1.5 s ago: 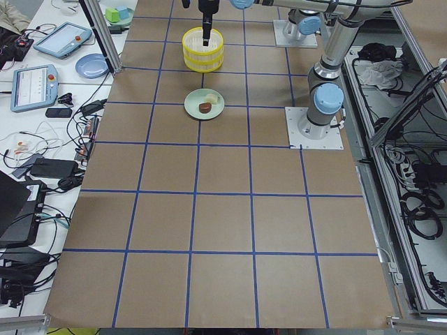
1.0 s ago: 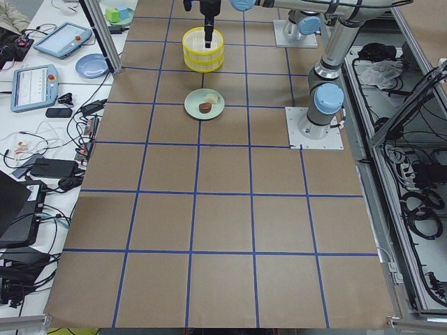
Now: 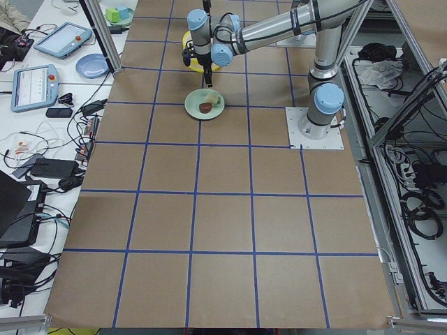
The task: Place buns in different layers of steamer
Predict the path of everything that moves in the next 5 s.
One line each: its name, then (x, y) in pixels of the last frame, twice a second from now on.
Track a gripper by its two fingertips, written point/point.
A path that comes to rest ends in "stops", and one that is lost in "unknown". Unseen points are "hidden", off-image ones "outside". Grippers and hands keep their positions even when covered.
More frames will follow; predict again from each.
white bun: (211, 98) (211, 98) (211, 98) (211, 98) (210, 98) (208, 95) (201, 86) (196, 76) (200, 63) (202, 55) (204, 49)
yellow steamer layer: (203, 44) (202, 43) (201, 41) (200, 40) (199, 36) (198, 31) (196, 20) (194, 9) (195, 6) (197, 5) (199, 5)
right gripper: (210, 87)/(210, 82) (210, 92)/(210, 87) (211, 97)/(210, 91) (211, 101)/(210, 95) (209, 100)/(209, 95) (206, 96)/(206, 92) (200, 86)/(200, 82) (195, 75)/(195, 71) (199, 62)/(199, 58) (202, 54)/(202, 50) (206, 48)/(206, 44)
left gripper: (207, 17)/(210, 15) (205, 22)/(207, 20) (203, 27)/(204, 25) (201, 30)/(202, 28) (201, 27)/(202, 25) (200, 24)/(202, 22) outside outside outside outside outside

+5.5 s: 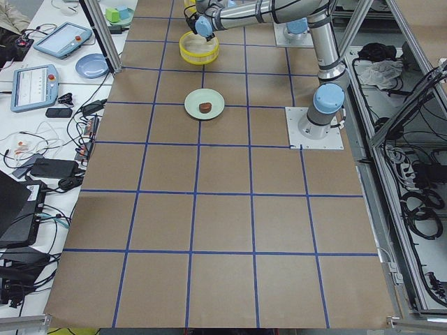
brown bun: (205, 107) (205, 107) (205, 107) (205, 107) (205, 107) (205, 107) (205, 108) (205, 108) (203, 105) (200, 100) (196, 88)
yellow steamer layer: (201, 5) (201, 5) (201, 5) (199, 7) (196, 14) (195, 28) (196, 33) (196, 34) (197, 37) (198, 39) (199, 41)
right gripper: (209, 41)/(209, 38) (210, 44)/(211, 40) (207, 46)/(208, 41) (201, 55)/(202, 50) (198, 75)/(199, 69) (200, 97)/(200, 92) (203, 109)/(202, 102) (203, 110)/(203, 104) (201, 106)/(201, 101) (199, 101)/(199, 96) (195, 88)/(195, 84)

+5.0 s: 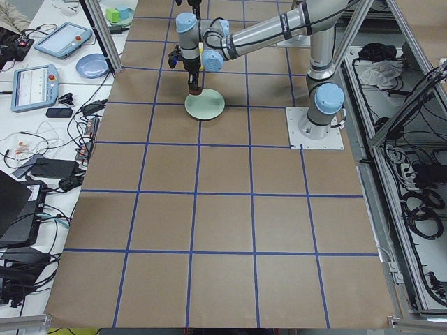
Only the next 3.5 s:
brown bun: (196, 90) (200, 65) (202, 47) (201, 42) (199, 38) (201, 39) (202, 40) (204, 42)
right gripper: (194, 91)/(194, 87) (201, 65)/(201, 61) (205, 48)/(205, 44) (206, 45)/(206, 41) (207, 43)/(207, 38) (208, 45)/(208, 40) (208, 48)/(209, 43) (209, 51)/(209, 46)

